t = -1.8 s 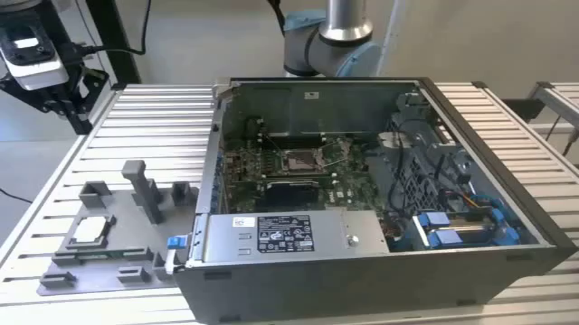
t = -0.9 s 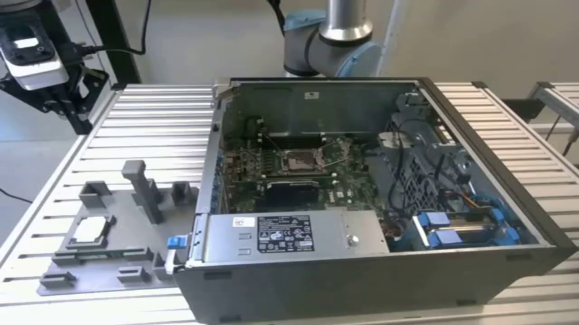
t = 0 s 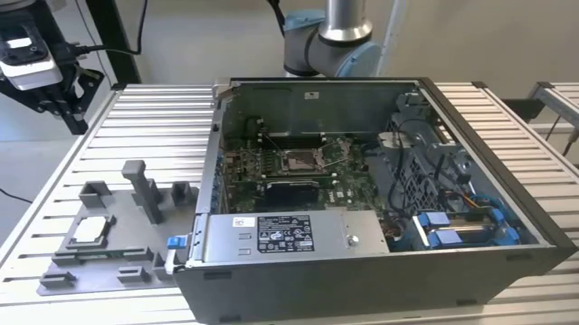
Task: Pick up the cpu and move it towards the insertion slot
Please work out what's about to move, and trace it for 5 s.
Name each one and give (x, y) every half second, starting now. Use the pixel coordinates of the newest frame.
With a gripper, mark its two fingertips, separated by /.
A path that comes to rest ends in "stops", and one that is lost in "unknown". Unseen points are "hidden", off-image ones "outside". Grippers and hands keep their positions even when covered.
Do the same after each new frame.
gripper: (78, 126)/(78, 126) (74, 127)/(74, 127) (69, 132)/(69, 132) (64, 138)/(64, 138) (59, 141)/(59, 141) (59, 142)/(59, 142) (87, 135)/(20, 135) stops

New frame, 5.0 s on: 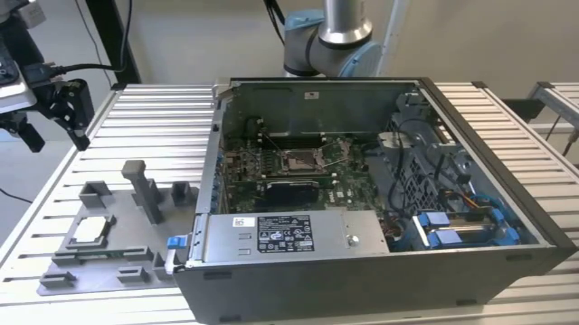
gripper: (88, 138)/(22, 138) (90, 141)/(24, 141) (91, 143)/(26, 143) (92, 146)/(27, 146) (93, 147)/(29, 147) (93, 147)/(29, 148) (93, 148)/(29, 148) (94, 149)/(30, 150) stops

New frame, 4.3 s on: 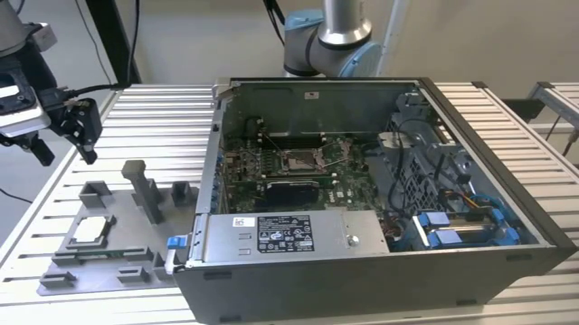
gripper: (95, 152)/(31, 152) (95, 153)/(32, 153) (96, 154)/(33, 154) (96, 155)/(33, 155) (96, 156)/(34, 156) (97, 157)/(35, 158) (98, 159)/(36, 159) stops

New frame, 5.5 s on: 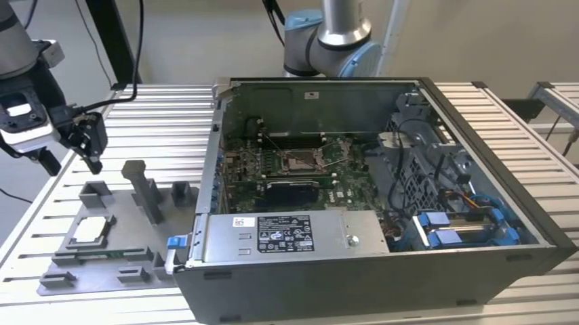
gripper: (99, 162)/(38, 163) (100, 163)/(39, 163) (100, 164)/(39, 164) (100, 164)/(39, 164) (100, 164)/(39, 165) (100, 166)/(40, 166) (99, 169)/(39, 169) (97, 173)/(37, 174) (97, 179)/(37, 180) (97, 183)/(37, 184) (98, 185)/(39, 186)

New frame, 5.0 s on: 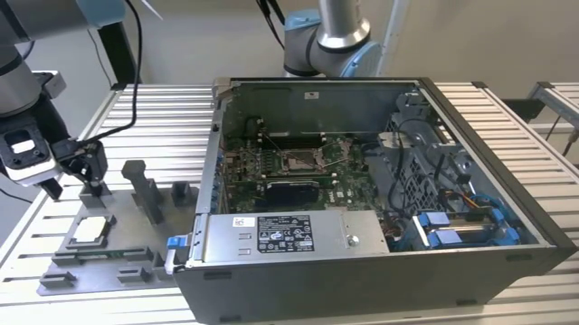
gripper: (98, 185)/(39, 186) (99, 187)/(40, 188) (100, 188)/(41, 189) (100, 189)/(41, 190) (100, 189)/(41, 191) (101, 190)/(42, 191) (101, 191)/(43, 192) (101, 191)/(43, 193) (102, 192)/(43, 193) (102, 194)/(45, 195) (101, 197)/(44, 199)

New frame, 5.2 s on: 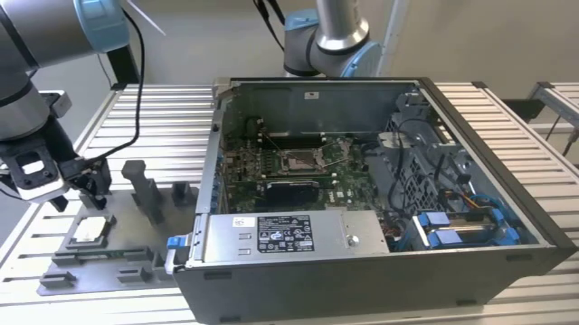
gripper: (101, 199)/(44, 200) (101, 203)/(44, 204) (102, 208)/(45, 210) (102, 213)/(46, 215) (102, 216)/(46, 218) (103, 218)/(48, 220) (104, 219)/(49, 222) stops

